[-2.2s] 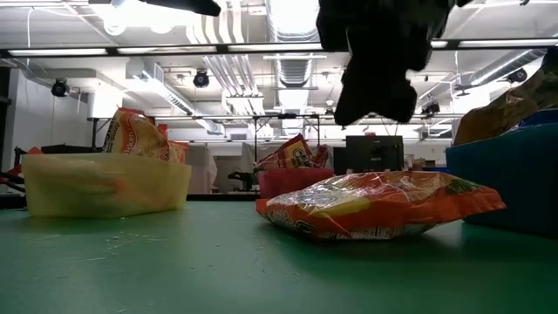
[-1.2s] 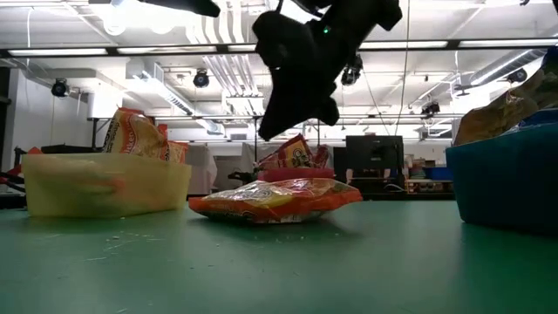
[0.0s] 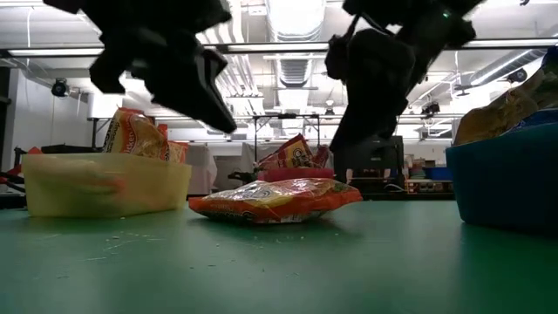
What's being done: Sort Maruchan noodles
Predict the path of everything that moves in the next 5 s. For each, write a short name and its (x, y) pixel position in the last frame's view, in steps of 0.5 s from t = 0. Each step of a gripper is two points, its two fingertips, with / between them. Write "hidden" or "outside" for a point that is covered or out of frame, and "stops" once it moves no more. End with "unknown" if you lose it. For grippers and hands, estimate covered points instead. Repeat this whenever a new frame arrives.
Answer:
orange chicken ramen packet: (275, 201) (275, 201) (275, 201) (274, 200) (272, 198) (269, 197) (265, 194) (261, 191) (237, 140) (185, 80) (156, 114)
robot's left gripper: (233, 127)/(233, 127) (226, 177)/(226, 177) (226, 192)/(226, 192) (227, 199)/(227, 199) (221, 206)/(221, 206) (223, 210)/(223, 210) (223, 209)/(223, 209) (217, 177)/(217, 177) (213, 37)/(213, 37) (189, 1)/(189, 1) (166, 2)/(166, 2)
robot's right gripper: (335, 150)/(335, 150) (326, 152)/(329, 157) (316, 136)/(330, 161) (299, 155)/(318, 185) (285, 171)/(304, 207) (259, 168)/(279, 206) (259, 173)/(270, 195) (263, 178)/(265, 184) (241, 124)/(242, 129) (191, 70)/(193, 73) (160, 96)/(164, 97)

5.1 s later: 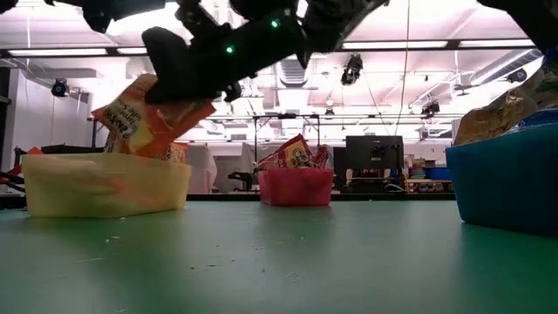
orange chicken ramen packet: (153, 119) (141, 113) (135, 119) (130, 130) (127, 138) (127, 138) (126, 139) (119, 143) stops
robot's left gripper: (164, 3)/(164, 3) (161, 0)/(161, 0) (162, 1)/(162, 1) (166, 16)/(166, 16) (175, 51)/(175, 51) (154, 79)/(154, 79) (130, 112)/(130, 112) (110, 130)/(110, 130) (110, 118)/(110, 118) (135, 85)/(135, 85) (130, 114)/(130, 114)
robot's right gripper: (158, 98)/(162, 99) (151, 97)/(154, 96) (145, 99)/(149, 97) (159, 72)/(161, 72) (224, 50)/(224, 50) (243, 66)/(243, 66) stops

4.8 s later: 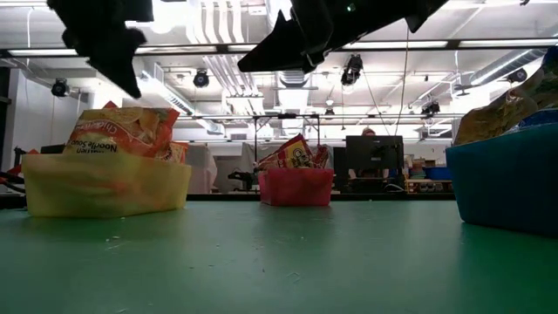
robot's left gripper: (138, 95)/(138, 95) (121, 122)/(121, 122) (161, 51)/(161, 51) (154, 88)/(154, 88) (89, 143)/(89, 143) (75, 163)/(81, 169) (97, 153)/(104, 158) (91, 157)/(99, 159) (88, 173)/(96, 176) (71, 193)/(79, 196) (83, 198)/(85, 199)
robot's right gripper: (244, 68)/(244, 68) (244, 67)/(244, 67) (285, 36)/(285, 36) (317, 20)/(317, 20) (318, 21)/(318, 21) (318, 21)/(318, 21) (319, 24)/(319, 24) (320, 26)/(319, 26) (323, 34)/(323, 34) stops

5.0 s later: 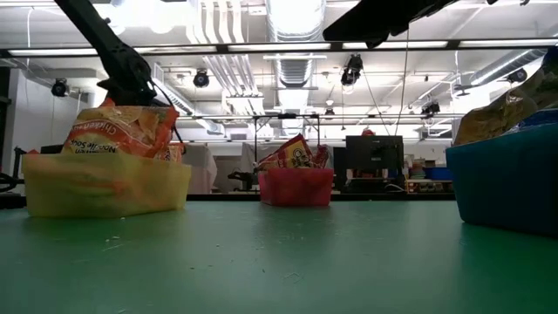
blue soy sauce ramen packet: hidden hidden hidden (259, 92) (271, 115) (290, 155) (310, 194) stops
robot's left gripper: (83, 198)/(85, 199) (152, 174)/(152, 174) (197, 151)/(197, 151) (236, 104)/(236, 104) (274, 63)/(274, 63) (293, 138)/(293, 138) (297, 148)/(297, 146) (273, 150)/(268, 149) (267, 135)/(264, 135) (247, 63)/(244, 62) (221, 3)/(218, 1)
robot's right gripper: (324, 37)/(324, 37) (324, 36)/(324, 36) (324, 37)/(324, 37) (327, 41)/(327, 41) (358, 20)/(358, 20) (365, 29)/(365, 29) (362, 45)/(362, 45) (355, 81)/(359, 99) (328, 120)/(339, 140) (314, 148)/(325, 160) (315, 159)/(326, 170)

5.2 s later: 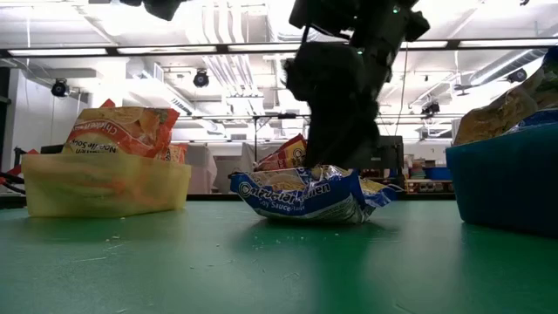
blue soy sauce ramen packet: (310, 194) (308, 190) (317, 154) (341, 70) (467, 16) (548, 36) (548, 74) (548, 84) (551, 84) (553, 85) (554, 92)
robot's right gripper: (314, 168)/(325, 177) (310, 196)/(317, 200) (312, 182)/(312, 182) (307, 103)/(307, 103) outside outside outside outside (489, 30)/(485, 33) (515, 21)/(513, 23) (516, 115)/(514, 117)

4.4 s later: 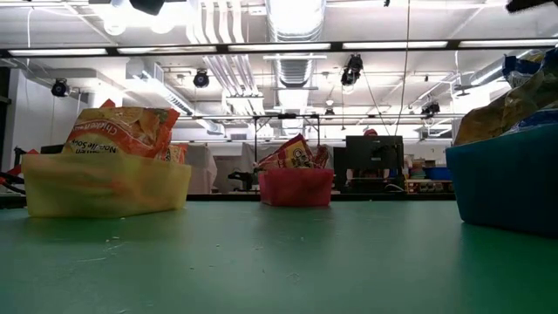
blue soy sauce ramen packet: (553, 84) (554, 91) (555, 98) (556, 105) (556, 107) (556, 108) (556, 110) (556, 110) (556, 107) stops
tan and blue ramen packet: (507, 122) (506, 127) (505, 133) (503, 138) (504, 135) (504, 138) stops
robot's right gripper: (510, 3)/(507, 5) (517, 110)/(515, 112) (522, 56)/(519, 59) (539, 123)/(536, 124) (512, 64)/(509, 66) (525, 112)/(522, 113) (460, 101)/(459, 102) (473, 74)/(471, 76) (520, 107)/(518, 109) (522, 100)/(520, 102) (449, 26)/(446, 29)

